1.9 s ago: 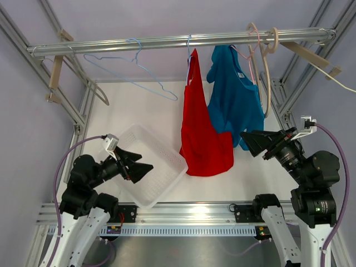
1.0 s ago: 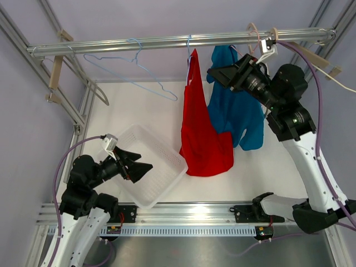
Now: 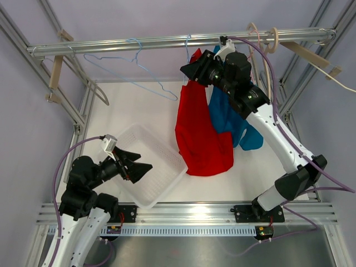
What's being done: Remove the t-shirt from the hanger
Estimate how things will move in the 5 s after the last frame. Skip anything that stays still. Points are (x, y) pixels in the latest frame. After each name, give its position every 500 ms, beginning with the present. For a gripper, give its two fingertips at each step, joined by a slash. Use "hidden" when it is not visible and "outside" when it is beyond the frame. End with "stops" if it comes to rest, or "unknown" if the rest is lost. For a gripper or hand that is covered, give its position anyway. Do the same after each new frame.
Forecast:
red t-shirt: (201, 130) (199, 110) (195, 112) (199, 123) (203, 128) (205, 127) (204, 125) (197, 122) (210, 125) (210, 135) (208, 125)
light blue wire hanger: (187, 75) (185, 66) (187, 77) (201, 93) (211, 99) (215, 97) (206, 89) (203, 89) (237, 132) (245, 158) (263, 172)
robot's left gripper: (140, 155)/(151, 164) (141, 155)/(152, 164) (143, 155)/(153, 164) (147, 151)/(153, 163) (190, 161)/(206, 178) (203, 155)/(206, 157) (203, 174)/(203, 174) (196, 186)/(196, 186) (188, 152)/(188, 152) (192, 122)/(209, 134) (200, 122)/(201, 122)
robot's right gripper: (182, 69)/(188, 71) (179, 67)/(179, 67) (183, 76)/(183, 76) (197, 101)/(197, 101) (208, 93)/(208, 93) (212, 94)/(212, 94) (203, 84)/(203, 84) (196, 75)/(196, 75) (236, 133)/(236, 133) (241, 166)/(241, 166) (250, 181)/(250, 181)

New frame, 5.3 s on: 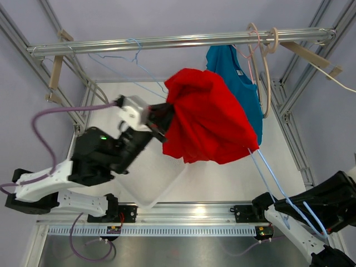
red t-shirt: (207, 117) (172, 123) (142, 125) (126, 121) (131, 117) (141, 158) (150, 165) (152, 167) stops
light blue wire hanger: (274, 180) (253, 163) (247, 158) (259, 170) (254, 165) (237, 146) (207, 112) (191, 82) (180, 66) (179, 72) (180, 80)
robot's left gripper: (177, 100)/(177, 101) (114, 85)/(115, 85) (119, 109)/(119, 109) (117, 78)/(118, 78) (104, 85)/(105, 85) (133, 143)/(133, 143) (123, 155)/(141, 152) (104, 145)/(121, 143) (114, 148)/(133, 152) stops
robot's right gripper: (276, 200)/(276, 200) (247, 160)/(247, 160) (249, 178)/(249, 178) (260, 182)/(260, 182) (257, 178)/(257, 178) (232, 151)/(232, 151) (199, 107)/(199, 107) (181, 73)/(181, 73) (174, 60)/(174, 60) (172, 74)/(172, 74) (176, 76)/(176, 76)

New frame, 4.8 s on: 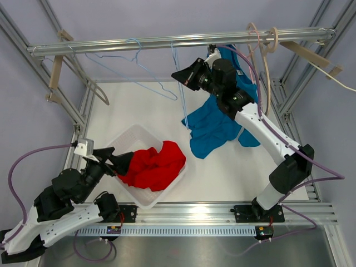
teal t-shirt: (226, 107) (226, 107) (226, 107) (227, 107) (227, 107) (227, 107) (227, 107) (225, 107) (219, 108) (220, 104) (216, 128)
light blue wire hanger: (180, 81) (181, 78) (180, 74) (177, 74) (173, 73) stops
pink wire hanger: (246, 67) (246, 67) (246, 67) (246, 67) (246, 67) (246, 67) (246, 66) (245, 66) (239, 66) (241, 70) (232, 109)
robot's left gripper: (114, 148)/(132, 152) (113, 148)/(131, 152) (112, 148)/(130, 152) (111, 148)/(129, 152) (111, 148)/(129, 152) (112, 148)/(129, 152) (113, 148)/(131, 152) (114, 147)/(133, 152) (115, 148)/(133, 152) (119, 148)/(137, 154) (157, 150)/(171, 162)
robot's right gripper: (174, 76)/(174, 76) (176, 72)/(176, 72) (172, 66)/(172, 66) (171, 70)/(171, 70) (172, 78)/(183, 83) (233, 84)/(243, 85) (243, 80)/(256, 81) (242, 78)/(246, 78) (237, 76)/(237, 76) (241, 77)/(241, 77) (230, 116)/(230, 116)

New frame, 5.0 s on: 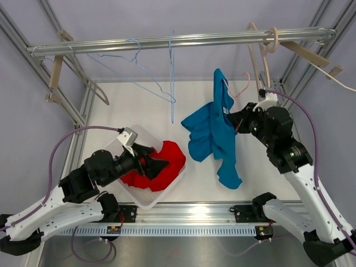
teal t-shirt: (216, 129) (220, 122) (222, 125) (220, 132) (213, 129) (208, 132) (206, 137) (205, 142) (214, 131) (167, 126) (144, 127)
pink wire hanger: (231, 110) (246, 104) (252, 107) (245, 97) (236, 77) (242, 109) (249, 143) (259, 160) (288, 166) (281, 155) (267, 148)
robot's left gripper: (154, 150)/(168, 161) (203, 168)/(216, 187) (226, 169)/(237, 184) (230, 188)/(230, 188) (215, 197)/(215, 197) (212, 189)/(212, 189) (205, 143)/(205, 143) (209, 126)/(213, 130) (212, 126)/(212, 126) (153, 83)/(154, 83) (140, 88)/(140, 88)
robot's right gripper: (230, 115)/(230, 115) (240, 110)/(240, 110) (243, 113)/(243, 113) (239, 105)/(239, 105) (234, 75)/(234, 75) (245, 108)/(245, 108) (252, 142)/(252, 142) (261, 163)/(261, 163) (292, 172)/(292, 172) (293, 159)/(293, 159) (279, 151)/(279, 151)

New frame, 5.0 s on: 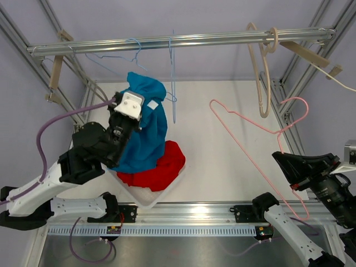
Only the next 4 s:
teal t-shirt: (142, 127) (138, 146) (138, 153) (138, 158) stops
pink wire hanger: (266, 147) (256, 144) (246, 131) (236, 116) (225, 90) (215, 79) (214, 78) (212, 76) (210, 77)
robot's left gripper: (138, 97)/(138, 97) (121, 135)/(121, 135) (125, 159)/(130, 159) (123, 151)/(144, 149) (132, 145)/(151, 142) (129, 128)/(145, 136) (132, 132)/(150, 141) (126, 131)/(144, 139) (92, 130)/(105, 138)
robot's right gripper: (275, 151)/(275, 151) (263, 145)/(263, 145) (255, 137)/(255, 137) (238, 112)/(238, 112) (229, 85)/(229, 85) (216, 76)/(216, 76) (214, 77)/(215, 77) (228, 83)/(248, 84) (308, 140)/(324, 134)

